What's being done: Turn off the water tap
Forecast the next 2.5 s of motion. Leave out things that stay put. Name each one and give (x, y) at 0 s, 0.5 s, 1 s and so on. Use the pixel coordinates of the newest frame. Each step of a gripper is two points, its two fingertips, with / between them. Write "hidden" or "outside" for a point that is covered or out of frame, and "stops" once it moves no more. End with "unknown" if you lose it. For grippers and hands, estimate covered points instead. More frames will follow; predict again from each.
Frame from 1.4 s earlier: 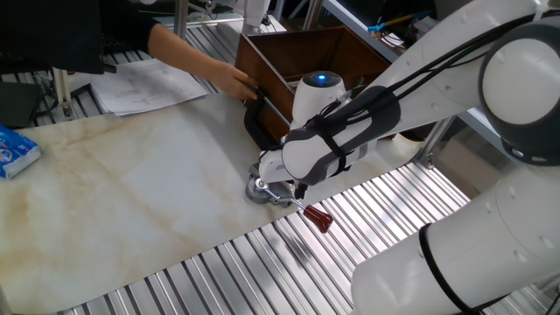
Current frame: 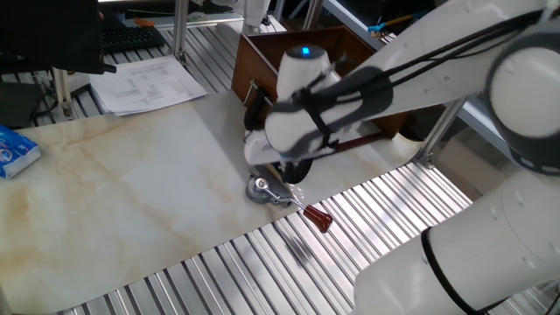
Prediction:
gripper: (287, 183)/(287, 183) (278, 164)/(278, 164) (276, 144)/(276, 144) (278, 128)/(278, 128) (277, 127)/(277, 127) (281, 123)/(281, 123)

